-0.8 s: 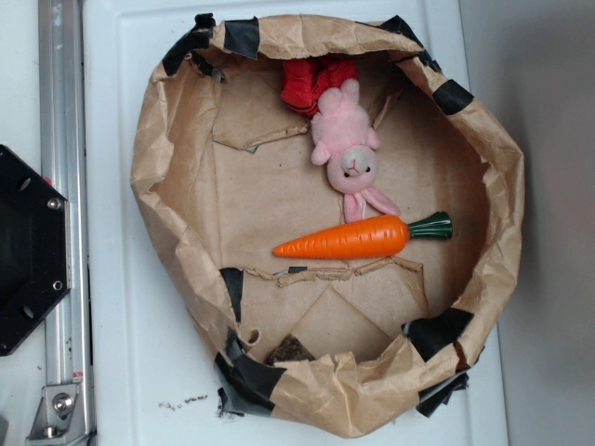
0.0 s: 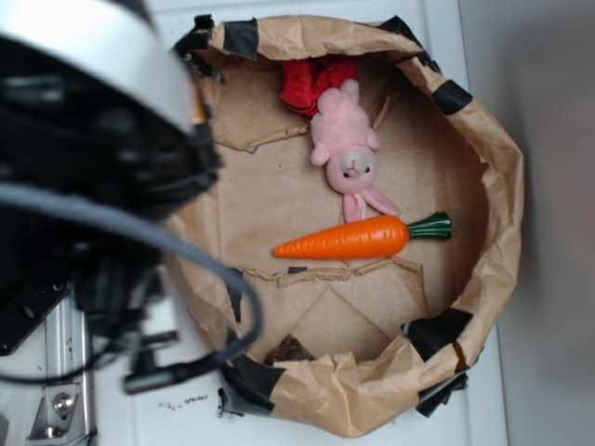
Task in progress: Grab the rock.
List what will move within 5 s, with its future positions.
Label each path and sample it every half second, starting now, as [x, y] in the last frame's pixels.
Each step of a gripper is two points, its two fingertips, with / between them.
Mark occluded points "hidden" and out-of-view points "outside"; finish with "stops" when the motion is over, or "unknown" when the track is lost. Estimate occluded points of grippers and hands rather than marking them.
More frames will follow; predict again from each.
dark brown rock: [290, 354] [290, 354] [290, 354] hidden hidden hidden hidden hidden [307, 351] hidden hidden
black robot gripper: [82, 221]/[132, 307] [199, 203]/[249, 274] [221, 248]/[269, 305] [225, 281]/[271, 332] [228, 314]/[273, 359] [236, 317]/[281, 364] [248, 294]/[298, 342] [263, 299]/[315, 341] [283, 323]/[331, 352] [264, 261]/[296, 287] [253, 223]/[275, 247]

